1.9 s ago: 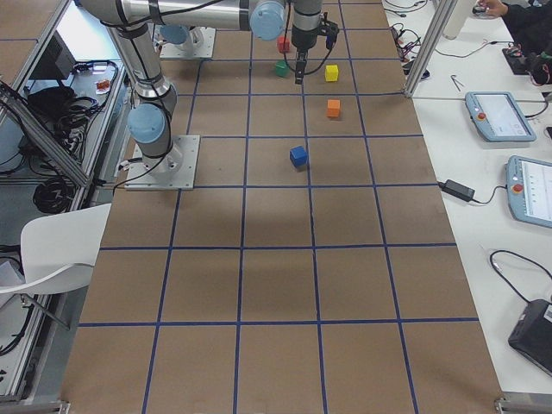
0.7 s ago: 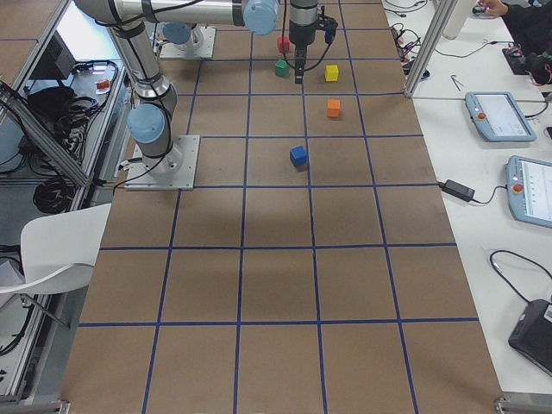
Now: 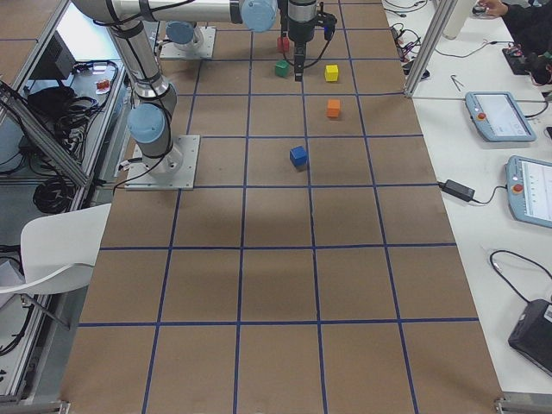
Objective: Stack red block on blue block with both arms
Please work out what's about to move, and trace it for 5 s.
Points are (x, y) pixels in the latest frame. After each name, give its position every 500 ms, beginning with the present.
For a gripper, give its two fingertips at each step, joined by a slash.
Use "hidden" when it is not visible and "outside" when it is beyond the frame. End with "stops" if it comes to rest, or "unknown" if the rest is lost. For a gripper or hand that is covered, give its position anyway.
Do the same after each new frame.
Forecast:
red block: (283, 44) (283, 44) hidden hidden hidden hidden hidden (305, 91) stops
robot's left gripper: (281, 25)/(283, 36) (278, 34)/(281, 45) (284, 38)/(286, 46) (290, 33)/(291, 39) (300, 38)/(300, 44) (304, 62)/(303, 69) (306, 80)/(305, 87) (310, 75)/(310, 86) (315, 41)/(315, 52) (303, 0)/(302, 11) outside
robot's right gripper: (300, 64)/(299, 81) (300, 64)/(298, 80) (299, 64)/(298, 81) (300, 64)/(299, 81) (301, 65)/(300, 81) (302, 66)/(300, 82) (302, 66)/(300, 83) (301, 67)/(299, 84) (300, 70)/(298, 87) (312, 71)/(312, 88) (318, 71)/(318, 88)

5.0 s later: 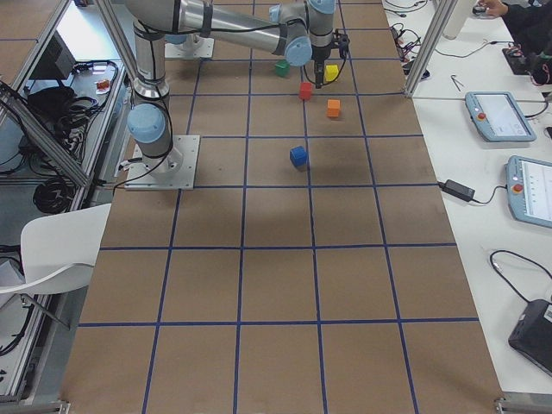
red block: (305, 91) (305, 91) (305, 91) (305, 91) (305, 91) (305, 101) (305, 113) (303, 126) (301, 138) stops
robot's right gripper: (318, 70)/(318, 88) (313, 73)/(313, 89) (309, 76)/(309, 92) (308, 79)/(309, 94) (309, 84)/(309, 93) (314, 81)/(314, 90) (314, 91)/(314, 101) (306, 124)/(309, 135) (304, 130)/(308, 141) (303, 135)/(308, 146) (305, 135)/(310, 145)

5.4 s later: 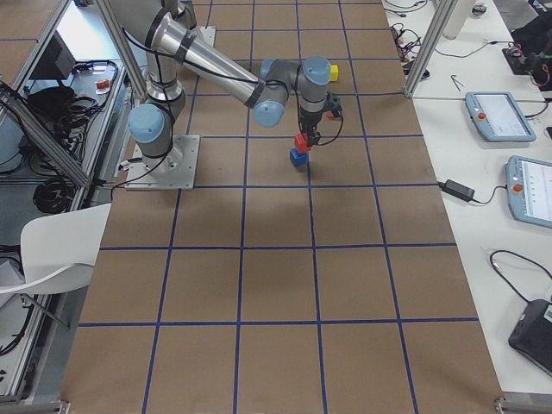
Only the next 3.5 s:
robot's right gripper: (305, 135)/(310, 145) (305, 135)/(310, 146) (305, 136)/(310, 147) (304, 134)/(311, 149) (305, 131)/(312, 149) (303, 113)/(309, 132) (299, 74)/(301, 93) (295, 60)/(297, 77)

